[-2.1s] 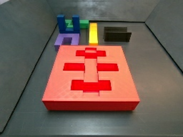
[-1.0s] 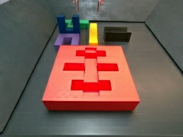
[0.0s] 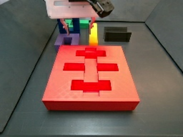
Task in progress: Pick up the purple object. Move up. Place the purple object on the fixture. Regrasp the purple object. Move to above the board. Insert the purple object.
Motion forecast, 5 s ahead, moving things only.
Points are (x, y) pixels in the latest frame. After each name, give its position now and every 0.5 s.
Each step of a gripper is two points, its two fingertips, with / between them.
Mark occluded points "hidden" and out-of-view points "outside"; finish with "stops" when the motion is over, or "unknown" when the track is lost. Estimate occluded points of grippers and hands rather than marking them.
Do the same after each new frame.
purple U-shaped block: (67, 42) (67, 42) (67, 42) (67, 42) (67, 42) (67, 42) (66, 42) (66, 41) (66, 41) (65, 40) (65, 38)
gripper: (89, 33)/(69, 34) (87, 38)/(68, 39) (85, 40)/(65, 40) (84, 43)/(64, 43) (83, 46)/(64, 45) (82, 48)/(63, 47) (82, 48)/(63, 47) (77, 47)/(69, 47) (77, 47)/(69, 47) (78, 47)/(69, 47) (77, 41)/(68, 41)

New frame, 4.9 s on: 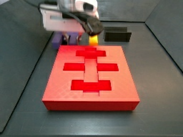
purple U-shaped block: (65, 39) (64, 30) (73, 23) (85, 18) (97, 14) (109, 7) (114, 4) (117, 13) (118, 19) (121, 25) (120, 28)
gripper: (77, 45)/(68, 45) (77, 36)/(68, 36) (87, 27)/(77, 27) (101, 18)/(91, 18) (112, 15)/(101, 14) (125, 4)/(114, 5) outside/(119, 0) (131, 11)/(122, 11) (132, 17)/(123, 18) (135, 22)/(127, 23) (133, 25)/(125, 25)

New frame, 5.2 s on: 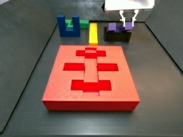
gripper: (132, 26)/(124, 27) (137, 27)/(119, 28) (140, 22)/(121, 22) (144, 10)/(124, 11) (148, 8)/(128, 11) (149, 8)/(128, 10) (147, 12)/(126, 12) (140, 19)/(121, 20) (135, 22)/(116, 22) (138, 23)/(120, 23) (139, 28)/(121, 28)

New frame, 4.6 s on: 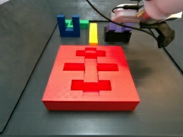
purple U-shaped block: (119, 29) (119, 29) (119, 29) (120, 29) (121, 28) (122, 27) (126, 18) hidden hidden hidden hidden
gripper: (139, 23)/(120, 23) (138, 29)/(120, 29) (137, 29)/(120, 29) (132, 29)/(124, 29) (133, 28)/(125, 28) (133, 27)/(126, 27) (135, 26)/(127, 26) outside outside outside outside

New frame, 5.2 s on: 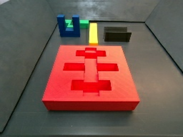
purple U-shaped block: hidden hidden (92, 5) (102, 31) (96, 62) (88, 69) (91, 67) (90, 69) (91, 70) (92, 71) (91, 72)
gripper: outside outside outside (130, 29)/(110, 29) (123, 59)/(104, 60) (114, 67)/(96, 68) (115, 63)/(98, 65) (113, 65)/(97, 67) (114, 66)/(98, 68) (115, 68)/(99, 69) (112, 70)/(97, 70)

